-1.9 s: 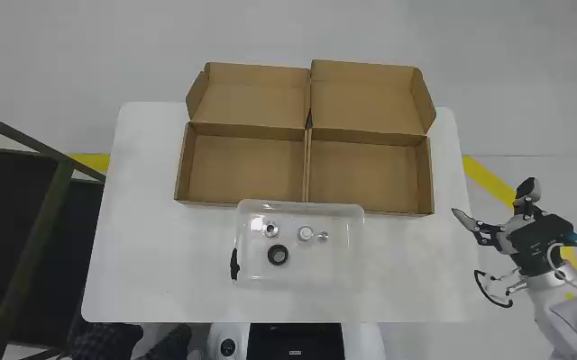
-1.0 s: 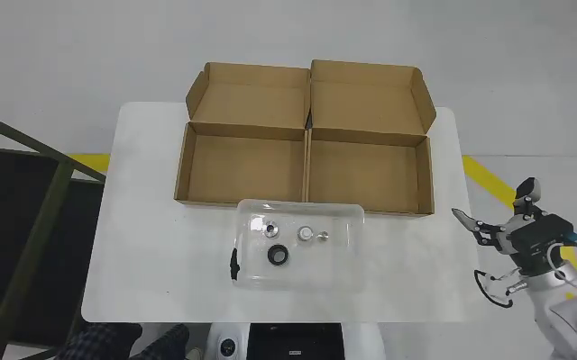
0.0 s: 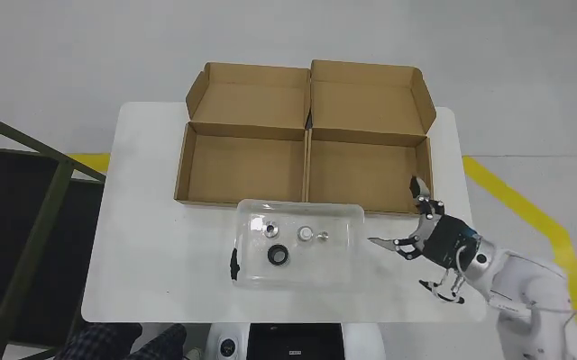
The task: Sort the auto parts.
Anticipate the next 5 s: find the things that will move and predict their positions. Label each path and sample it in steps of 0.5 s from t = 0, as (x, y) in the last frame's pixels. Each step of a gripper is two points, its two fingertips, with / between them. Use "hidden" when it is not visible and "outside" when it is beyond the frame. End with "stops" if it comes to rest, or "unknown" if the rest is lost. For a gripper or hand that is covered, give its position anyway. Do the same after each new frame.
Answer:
white plastic bottle: (306, 234) (306, 234) (306, 234) (306, 234) (306, 234) (306, 234) (306, 234) (309, 227) (318, 211) (346, 186) (349, 180)
robot's right gripper: (368, 242)/(406, 179) (325, 271)/(343, 204) (309, 271)/(322, 206) (304, 277)/(313, 213) (303, 274)/(311, 214) (299, 260)/(306, 214) (298, 245)/(302, 222) (299, 242)/(301, 223) (309, 223)/(314, 201) (341, 195)/(349, 172) (361, 182)/(371, 159)

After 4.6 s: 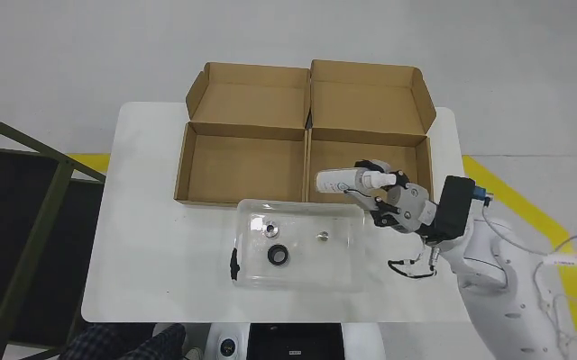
white plastic bottle: (352, 180) (348, 180) (344, 181) (340, 179) (337, 169) (335, 163) stops
robot's right gripper: (346, 190)/(355, 167) (364, 182)/(373, 158) (348, 187)/(357, 166) (332, 184)/(340, 169) (327, 173)/(336, 159) (327, 166)/(336, 153) (324, 167)/(337, 149) (324, 180)/(355, 133) (323, 216)/(348, 155) (315, 269)/(326, 201) (319, 274)/(326, 211)

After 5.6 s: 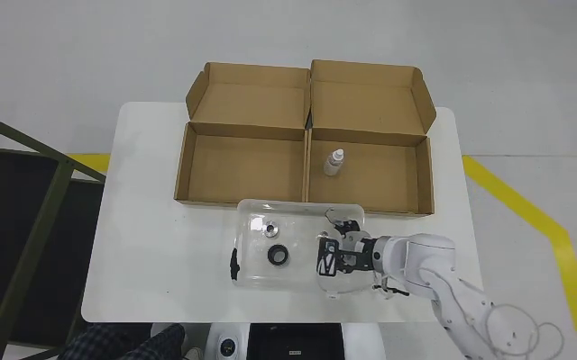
small metal part with yellowish end: (323, 237) hidden hidden hidden (299, 240) (308, 212) (331, 186) (344, 177) (345, 177) (342, 192) (368, 180)
robot's right gripper: (323, 269)/(328, 214) (320, 260)/(324, 224) (321, 247)/(323, 226) (317, 241)/(318, 231) (300, 244)/(302, 234) (305, 216)/(308, 205) (331, 192)/(336, 179) (352, 178)/(358, 166) (346, 184)/(352, 171) (340, 197)/(345, 186) (361, 184)/(367, 176)

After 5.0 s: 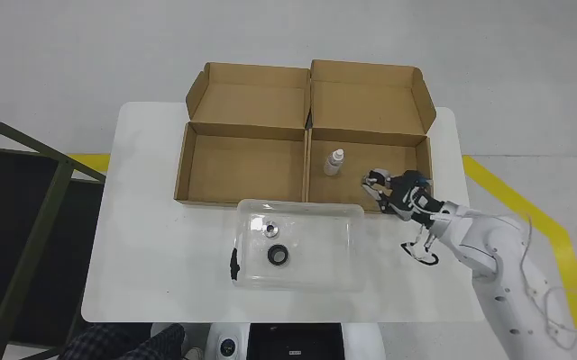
small metal part with yellowish end: (368, 180) (362, 173) (358, 171) (354, 169) stops
robot's right gripper: (361, 184)/(367, 176) (356, 177)/(361, 169) (350, 174)/(355, 166) (346, 174)/(353, 163) (349, 172)/(362, 151) (335, 197)/(355, 156) (312, 247)/(325, 196) (292, 266)/(299, 218) (284, 274)/(286, 232) (277, 273)/(277, 237) (274, 274)/(273, 240)

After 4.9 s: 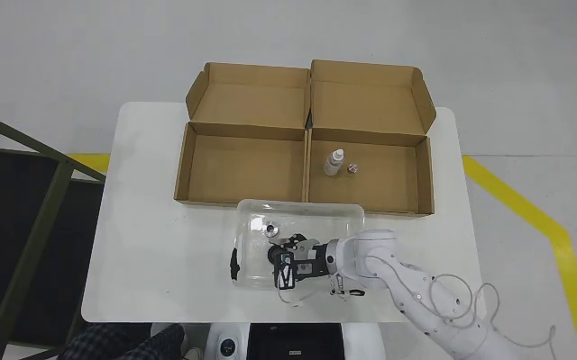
black cylindrical sleeve: (278, 255) (276, 256) (284, 246) (292, 236) (301, 221) (313, 206) (316, 203) (306, 203) (292, 190) (280, 176) (279, 174)
robot's right gripper: (275, 275)/(273, 239) (273, 270)/(271, 242) (274, 266)/(274, 238) (286, 251)/(288, 222) (294, 236)/(299, 205) (304, 223)/(311, 190) (307, 221)/(315, 185) (299, 222)/(306, 186) (280, 209)/(286, 178) (272, 188)/(279, 161) (273, 184)/(280, 159)

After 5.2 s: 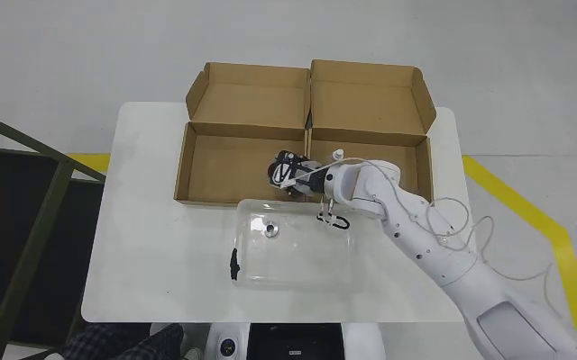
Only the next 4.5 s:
robot's right gripper: (271, 185)/(278, 161) (272, 185)/(279, 163) (273, 187)/(280, 163) (270, 186)/(278, 160) (258, 197)/(265, 165) (260, 245)/(261, 210) (269, 255)/(269, 218) (266, 251)/(268, 215) (267, 243)/(268, 218) (265, 238)/(265, 223)

